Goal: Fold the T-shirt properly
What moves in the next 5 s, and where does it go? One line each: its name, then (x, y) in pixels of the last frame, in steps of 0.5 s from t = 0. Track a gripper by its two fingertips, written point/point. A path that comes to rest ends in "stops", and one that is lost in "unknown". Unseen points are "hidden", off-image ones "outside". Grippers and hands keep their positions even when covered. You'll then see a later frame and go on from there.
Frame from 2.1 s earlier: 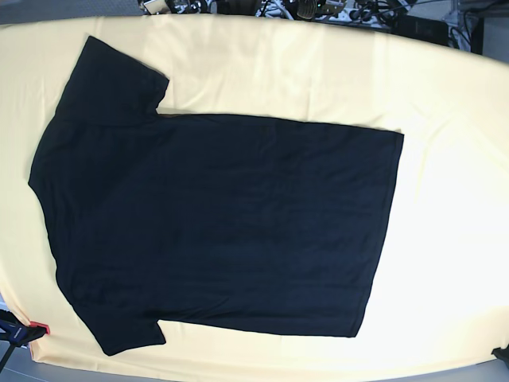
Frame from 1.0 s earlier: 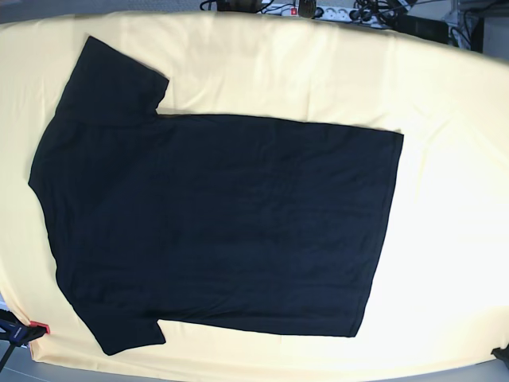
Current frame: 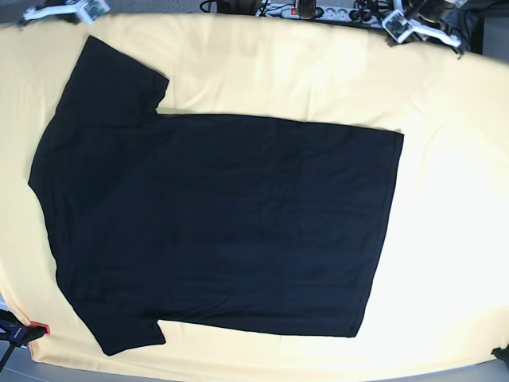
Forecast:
black T-shirt: (202, 210) (202, 210) (202, 210) (202, 211) (201, 212) (202, 200) (203, 178) (204, 148) (202, 181) (202, 188) (202, 189)
robot's left gripper: (395, 54)/(394, 54) (400, 126)/(390, 103) (392, 149)/(385, 119) (363, 157)/(361, 151) (363, 157)/(363, 155) (365, 151)/(365, 149) (372, 90)/(373, 88) (377, 53)/(377, 51) (355, 137)/(355, 135) (357, 170)/(356, 168) (360, 193)/(345, 159)
robot's right gripper: (71, 26)/(70, 27) (102, 83)/(100, 85) (133, 74)/(132, 75) (138, 71)/(135, 74) (140, 61)/(116, 80) (97, 89)/(95, 91) (94, 33)/(92, 35) (82, 19)/(80, 21) (88, 119)/(85, 121) (88, 149)/(86, 152) (94, 154)/(59, 177)

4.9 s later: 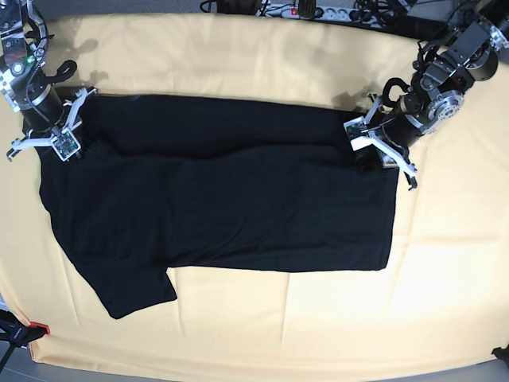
black T-shirt: (202, 189) (202, 189) (201, 191) (201, 193) (199, 191) (201, 160) (195, 137) (196, 125) (198, 119) stops
robot's left gripper: (353, 180)/(348, 169) (362, 166)/(353, 127) (361, 148)/(356, 108) (357, 165)/(348, 136) (357, 152)/(356, 149) (366, 97)/(366, 93) (364, 83)/(364, 79) (365, 63)/(365, 59) (374, 91)/(376, 52) (413, 200)/(386, 175) (404, 188)/(384, 189)
robot's right gripper: (87, 157)/(76, 165) (115, 107)/(86, 139) (107, 94)/(81, 125) (104, 96)/(77, 124) (87, 109)/(85, 111) (73, 86)/(71, 89) (72, 39)/(70, 41) (71, 38)/(67, 43) (73, 54)/(44, 87) (32, 133)/outside (25, 146)/outside

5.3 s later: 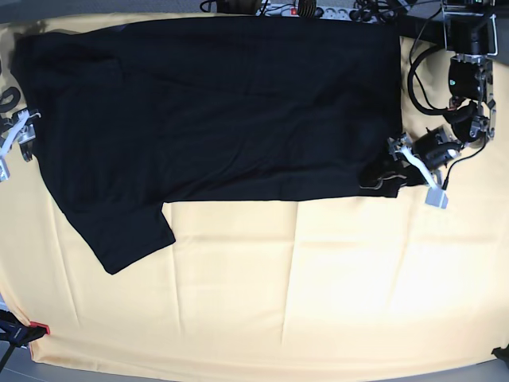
black T-shirt: (199, 117) (202, 121) (206, 125) (208, 127) (208, 128) (216, 156) (221, 185) (217, 184) (211, 169) (207, 159) (205, 159)
robot's left gripper: (372, 184)/(353, 180) (369, 203)/(368, 203) (371, 212)/(370, 212) (371, 212)/(370, 212) (371, 212)/(370, 212) (375, 249)/(374, 249) (385, 276)/(385, 276) (367, 260)/(366, 259) (371, 217)/(371, 217) (382, 202)/(381, 201) (384, 181)/(373, 169)
robot's right gripper: (33, 160)/outside (41, 180)/(7, 189) (57, 214)/(35, 207) (83, 212)/(65, 204) (86, 208)/(84, 207) (71, 239)/(70, 239) (71, 258)/(69, 258) (82, 254)/(80, 254) (77, 220)/(75, 220) (71, 212)/(69, 213) (81, 213)/(55, 223)

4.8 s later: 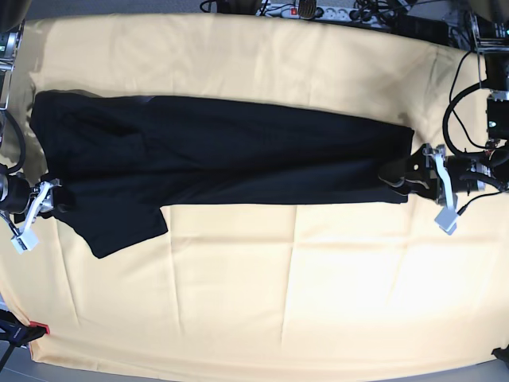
black T-shirt: (205, 159) (205, 159) (205, 159) (207, 158) (210, 156) (213, 153) stops
robot's left gripper: (385, 188)/(375, 177) (383, 174)/(372, 163) (383, 175)/(372, 164) (383, 177)/(372, 166) (383, 181)/(372, 170) (383, 181)/(372, 170) (383, 181)/(372, 170) (383, 181)/(372, 169) (385, 180)/(374, 169) (410, 200)/(399, 192) (420, 182)/(409, 175)
robot's right gripper: (78, 209)/(60, 215) (84, 235)/(56, 244) (100, 228)/(70, 228) (105, 238)/(102, 238) (120, 241)/(118, 241) (121, 174)/(120, 176) (122, 142)/(121, 143) (106, 133)/(105, 134) (102, 137)/(85, 159) (116, 163)/(115, 164) (123, 132)/(99, 160)

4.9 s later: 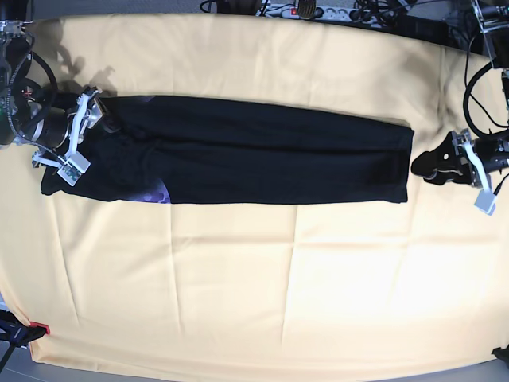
black T-shirt: (215, 152) (215, 152) (215, 152) (216, 153) (218, 153) (230, 153) (245, 152) (254, 151) (236, 151) (226, 151) (226, 151)
robot's left gripper: (421, 183)/(409, 175) (447, 199)/(436, 193) (439, 176)/(427, 175) (394, 175)/(380, 175) (366, 177)/(364, 176) (400, 177)/(398, 177) (420, 175)/(419, 175) (377, 173)/(375, 172) (325, 181)/(324, 180) (308, 188)/(297, 173) (330, 187)/(329, 187)
robot's right gripper: (123, 129)/(98, 156) (113, 162)/(112, 163) (121, 153)/(120, 153) (122, 152)/(121, 152) (123, 152)/(122, 153) (143, 183)/(130, 192) (141, 169)/(128, 179) (153, 167)/(139, 176) (156, 167)/(142, 175) (156, 167)/(142, 175) (155, 174)/(142, 183)

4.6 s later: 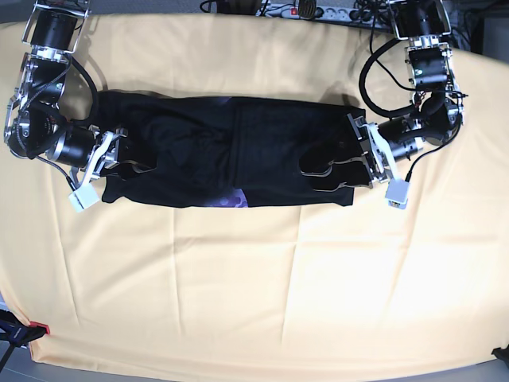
black T-shirt: (226, 151) (226, 151) (226, 151) (226, 151) (227, 151) (210, 158) (185, 170) (194, 174) (223, 172) (240, 172) (243, 173)
robot's left gripper: (309, 188)/(298, 174) (336, 183)/(335, 182) (337, 175)/(336, 175) (335, 175)/(335, 175) (335, 175)/(335, 174) (349, 190)/(349, 190) (375, 189)/(375, 188) (374, 188)/(374, 188) (374, 188)/(374, 188) (377, 189)/(377, 188) (316, 151)/(316, 151)
robot's right gripper: (156, 167)/(142, 175) (152, 183)/(139, 192) (118, 159)/(95, 163) (126, 156)/(111, 156) (145, 148)/(134, 151) (134, 159)/(131, 160) (72, 196)/(68, 198) (182, 190)/(177, 193) (274, 168)/(262, 181) (319, 173)/(296, 215) (230, 248)/(229, 249)

